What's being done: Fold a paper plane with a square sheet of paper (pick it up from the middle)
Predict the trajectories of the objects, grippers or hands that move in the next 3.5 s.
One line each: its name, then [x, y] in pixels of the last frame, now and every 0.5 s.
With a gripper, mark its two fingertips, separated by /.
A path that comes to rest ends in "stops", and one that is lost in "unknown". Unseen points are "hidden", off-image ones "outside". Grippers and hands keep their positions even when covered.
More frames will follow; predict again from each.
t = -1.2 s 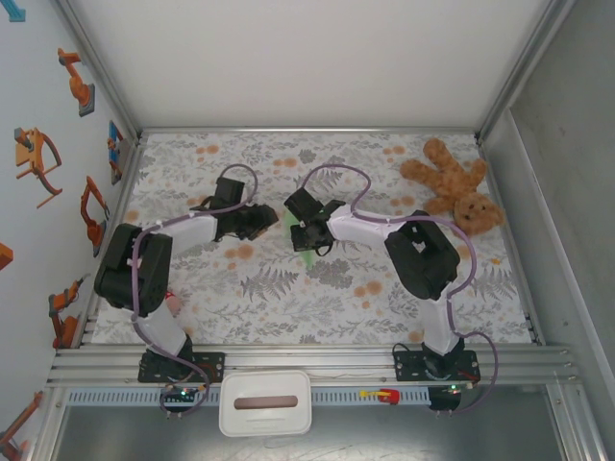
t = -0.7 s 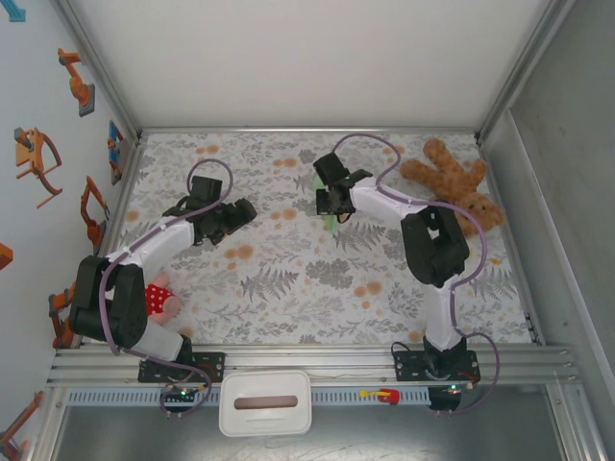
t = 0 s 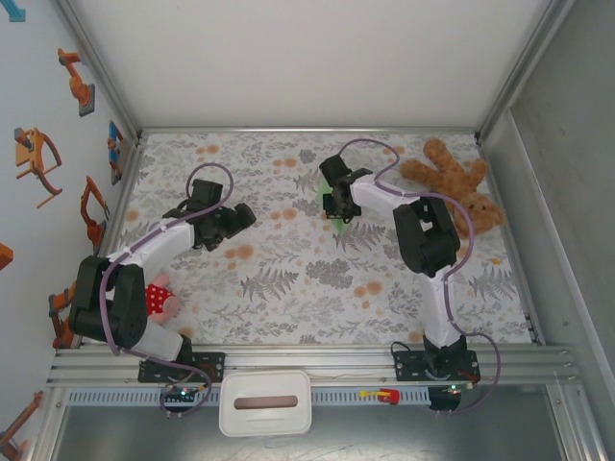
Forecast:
robot's left gripper: [223, 235]/[250, 220] [223, 236]/[250, 221] [224, 235]/[250, 220] [214, 211]/[243, 198] [163, 222]/[197, 210] [158, 229]/[191, 222] [170, 223]/[202, 220] [172, 213]/[204, 211]
robot's right gripper: [334, 214]/[339, 214] [333, 212]/[340, 212] [333, 205]/[340, 206] [352, 172]/[371, 174] [418, 210]/[452, 217] [432, 223]/[465, 232] [421, 215]/[453, 220] [419, 213]/[452, 218]

